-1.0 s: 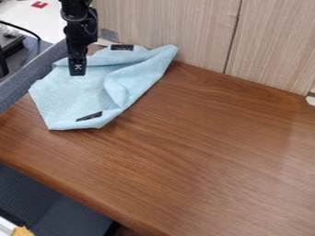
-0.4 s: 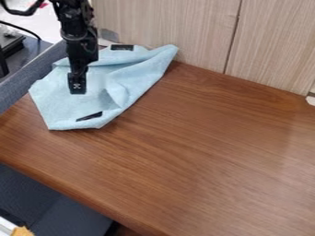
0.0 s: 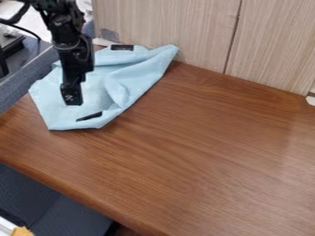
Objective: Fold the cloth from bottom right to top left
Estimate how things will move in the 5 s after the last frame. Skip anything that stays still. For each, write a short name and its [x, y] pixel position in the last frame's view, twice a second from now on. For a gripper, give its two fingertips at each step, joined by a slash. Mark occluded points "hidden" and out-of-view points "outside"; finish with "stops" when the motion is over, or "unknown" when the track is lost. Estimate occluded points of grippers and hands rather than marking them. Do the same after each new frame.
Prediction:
light blue cloth: [95, 84] [96, 84] [96, 86] [97, 86] [97, 85] [105, 75] [106, 71] [107, 68] [108, 69] [109, 71] [109, 71]
black robot gripper: [72, 104]/[79, 94] [79, 123]/[86, 112] [84, 130]/[90, 121] [86, 131]/[91, 126] [85, 127]/[90, 122] [95, 88]/[99, 84] [105, 75]/[108, 71] [114, 62]/[116, 58] [116, 65]/[120, 60] [117, 70]/[121, 62] [118, 65]/[121, 56]

